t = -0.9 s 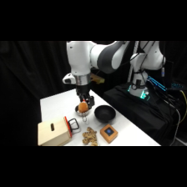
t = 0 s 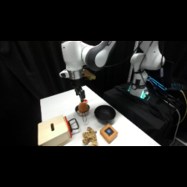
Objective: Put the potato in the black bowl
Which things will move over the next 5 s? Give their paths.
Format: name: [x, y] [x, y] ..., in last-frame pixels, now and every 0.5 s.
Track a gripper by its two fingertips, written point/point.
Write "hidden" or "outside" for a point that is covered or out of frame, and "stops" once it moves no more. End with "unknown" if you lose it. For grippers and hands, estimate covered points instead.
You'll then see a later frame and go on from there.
brown plush potato: [83, 107] [83, 108] [83, 108] [83, 108] [83, 108] [84, 103] [86, 96] [96, 101] [105, 106] [106, 112] [106, 113]
black robot gripper: [82, 101]/[78, 96] [83, 105]/[80, 100] [84, 108]/[81, 103] [84, 110]/[82, 107] [83, 108]/[82, 105] [84, 103]/[82, 101] [86, 96]/[85, 93] [97, 101]/[94, 98] [106, 106]/[103, 102] [109, 109]/[102, 104] [108, 106]/[99, 100]

